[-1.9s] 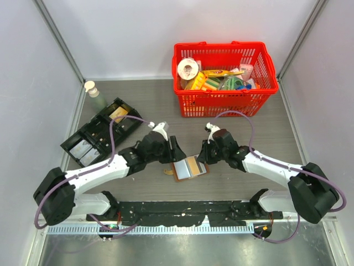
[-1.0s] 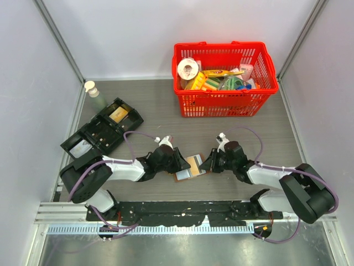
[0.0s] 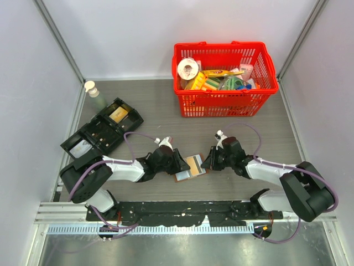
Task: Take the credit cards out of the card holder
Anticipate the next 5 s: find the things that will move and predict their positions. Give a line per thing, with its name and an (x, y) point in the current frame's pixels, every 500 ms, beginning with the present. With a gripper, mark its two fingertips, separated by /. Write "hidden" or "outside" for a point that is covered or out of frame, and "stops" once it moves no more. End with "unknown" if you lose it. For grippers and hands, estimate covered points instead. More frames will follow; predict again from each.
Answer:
robot's left gripper: (186, 168)/(189, 167) (188, 168)/(190, 167) (187, 169)/(189, 168) (189, 169)/(191, 168) (191, 168)/(191, 168) (187, 171)/(187, 171) stops
robot's right gripper: (201, 166)/(202, 166) (200, 167)/(201, 167) (201, 168)/(201, 168) (201, 168)/(201, 168) (201, 168)/(201, 168) (201, 168)/(201, 168) (194, 160)/(195, 160) (194, 166)/(194, 166) stops

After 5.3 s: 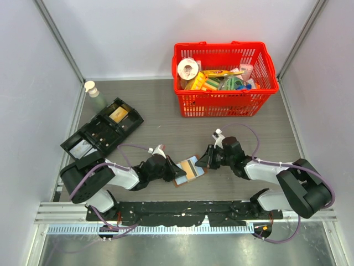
orange credit card: (189, 169) (189, 169) (189, 169) (190, 169) (190, 169) (190, 168) (188, 169) (183, 168) (178, 167) hidden hidden
robot's left gripper: (185, 172)/(185, 172) (185, 172)/(185, 172) (183, 172)/(183, 172) (184, 171)/(186, 169) (186, 169)/(187, 168) (188, 168)/(189, 167) (188, 169)/(188, 168) (184, 170)/(184, 170) (175, 163)/(175, 163) (169, 150)/(169, 150) (175, 153)/(175, 153)
robot's right gripper: (195, 164)/(196, 164) (193, 167)/(194, 167) (195, 167)/(196, 167) (195, 167)/(196, 167) (195, 167)/(196, 167) (195, 167)/(196, 167) (195, 167)/(196, 167) (195, 167)/(195, 167) (199, 165)/(199, 165) (197, 147)/(205, 149) (198, 137)/(205, 143)

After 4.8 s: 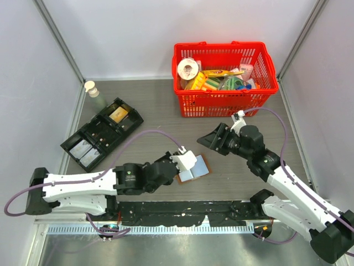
orange credit card: hidden (181, 149) (184, 151) (191, 152) (193, 151) (184, 145) (167, 136) (149, 126) (131, 118) (127, 116) (126, 120)
robot's left gripper: (175, 156)/(175, 156) (180, 150)/(180, 150) (184, 153)/(184, 153) (178, 147)/(188, 163) (164, 142)/(178, 148) (183, 144)/(189, 147) (187, 146)/(187, 146) (159, 129)/(159, 129) (124, 117)/(124, 117) (125, 109)/(125, 109) (118, 116)/(128, 105)
robot's right gripper: (198, 140)/(206, 144) (189, 141)/(196, 148) (185, 146)/(186, 148) (192, 149)/(192, 149) (197, 146)/(197, 146) (195, 145)/(195, 145) (194, 145)/(194, 145) (201, 138)/(211, 135) (220, 144)/(235, 141) (228, 146)/(244, 143) (231, 147)/(247, 144)

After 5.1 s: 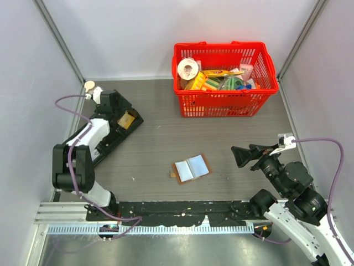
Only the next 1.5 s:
robot's left gripper: (116, 116)/(128, 104) (97, 113)/(114, 102) (67, 144)/(88, 132) (73, 160)/(93, 148)
robot's right gripper: (232, 146)/(248, 144) (252, 143)/(270, 145) (269, 140)/(290, 146) (269, 142)/(289, 149)

